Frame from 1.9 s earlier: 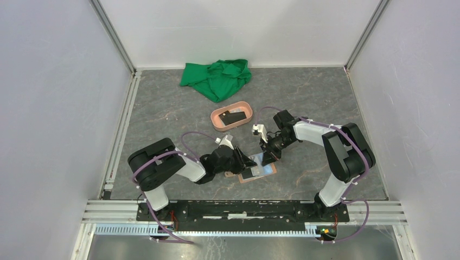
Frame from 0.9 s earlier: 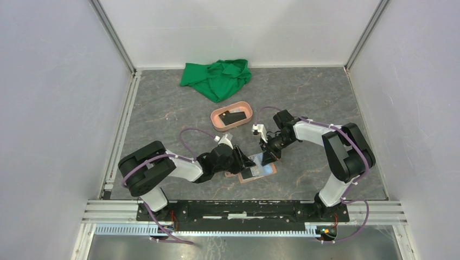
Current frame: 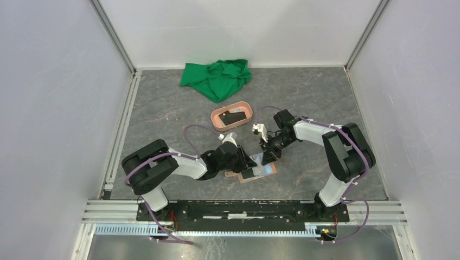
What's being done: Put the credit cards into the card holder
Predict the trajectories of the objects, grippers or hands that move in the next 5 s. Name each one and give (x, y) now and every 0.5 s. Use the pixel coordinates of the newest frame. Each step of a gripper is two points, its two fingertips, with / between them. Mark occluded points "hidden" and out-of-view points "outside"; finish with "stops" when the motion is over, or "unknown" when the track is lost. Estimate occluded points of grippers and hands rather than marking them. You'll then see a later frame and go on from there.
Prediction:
robot's right gripper: (262, 163)/(262, 163) (262, 163)/(262, 162) (262, 163)/(262, 162) (262, 163)/(262, 162) (261, 163)/(262, 163) (261, 163)/(262, 163) (261, 163)/(262, 163) (261, 163)/(262, 163) (261, 163)/(261, 163) (261, 163)/(261, 162) (265, 151)/(265, 149)

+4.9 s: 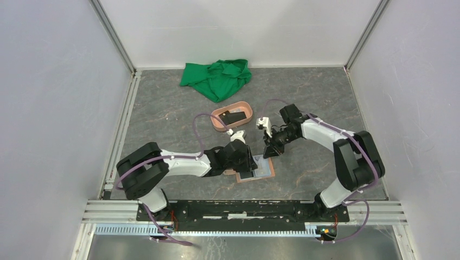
silver credit card: (262, 166) (262, 166) (262, 166) (262, 166) (262, 166) (262, 166) (259, 165) (257, 165) (252, 167) (250, 167) (245, 168)
robot's left gripper: (252, 166)/(256, 166) (232, 155)/(245, 157) (232, 158)/(243, 162) (240, 160)/(250, 163) (242, 162)/(251, 163) (247, 163)/(254, 164) (252, 165)/(258, 165) (249, 165)/(256, 165) (246, 166)/(253, 165) (239, 165)/(248, 163) (238, 166)/(247, 164)
robot's right gripper: (264, 156)/(264, 154) (269, 156)/(271, 143) (264, 169)/(267, 159) (263, 166)/(267, 160) (263, 167)/(267, 163) (263, 166)/(266, 163) (262, 164)/(265, 162) (261, 163)/(263, 161) (257, 168)/(257, 166) (251, 166)/(251, 164) (247, 170)/(247, 168)

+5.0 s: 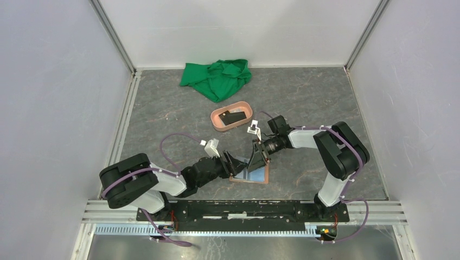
robot's left gripper: (238, 165)/(247, 164) (238, 166)/(245, 164) (240, 166)/(243, 165) (240, 166)/(240, 166) (245, 165)/(245, 165) (245, 161)/(248, 160) (222, 145)/(238, 147) (209, 118)/(225, 117) (219, 112)/(229, 108) (225, 104)/(231, 102) (224, 112)/(231, 109)
robot's right gripper: (248, 170)/(247, 168) (250, 168)/(250, 166) (257, 162)/(257, 159) (258, 163)/(258, 159) (262, 158)/(262, 154) (263, 156)/(263, 152) (265, 152)/(265, 148) (261, 133)/(262, 121) (240, 102)/(240, 101) (235, 104)/(235, 104) (236, 109)/(236, 109)

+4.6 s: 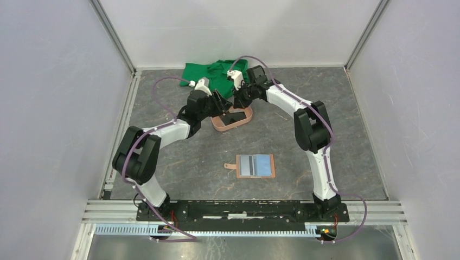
black credit card: (236, 117) (236, 117) (236, 117) (236, 117) (236, 117) (237, 117) (238, 116) (239, 115) (240, 114) (239, 110) (237, 104)
robot's left gripper: (225, 107)/(231, 104) (224, 114)/(231, 110) (225, 114)/(230, 111) (225, 116)/(231, 112) (226, 117)/(232, 114) (228, 118)/(234, 114) (232, 120)/(237, 115) (234, 116)/(237, 112) (235, 115)/(237, 111) (237, 112)/(237, 112) (233, 108)/(233, 108)
robot's right gripper: (235, 107)/(235, 107) (236, 109)/(236, 109) (239, 109)/(239, 109) (240, 111)/(240, 111) (240, 111)/(240, 111) (240, 111)/(240, 111) (239, 112)/(239, 112) (239, 109)/(239, 109) (240, 102)/(240, 102) (241, 101)/(241, 101) (243, 94)/(243, 94)

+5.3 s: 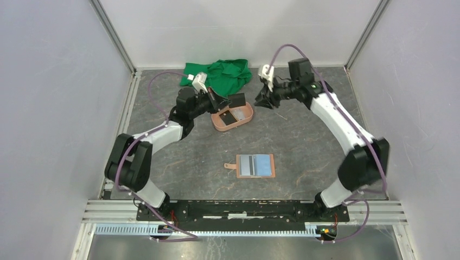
black credit card: (236, 101) (254, 141) (254, 158) (255, 159) (258, 154) (261, 147) (263, 150) (262, 155) (263, 156) (263, 157) (254, 158)
robot's left gripper: (231, 102)/(231, 102) (248, 139)/(248, 139) (250, 156)/(250, 156) (251, 157)/(251, 157) (251, 157)/(252, 158) (239, 144)/(248, 152) (242, 154)/(242, 147) (257, 154)/(254, 146) (263, 160)/(262, 154) (264, 155)/(264, 155) (250, 154)/(250, 154)
robot's right gripper: (255, 104)/(256, 99) (273, 143)/(274, 134) (264, 151)/(264, 142) (257, 160)/(256, 154) (256, 159)/(256, 159) (262, 149)/(262, 149) (266, 146)/(266, 146) (266, 153)/(266, 153) (266, 156)/(266, 156) (269, 166)/(264, 153) (272, 159)/(273, 138)

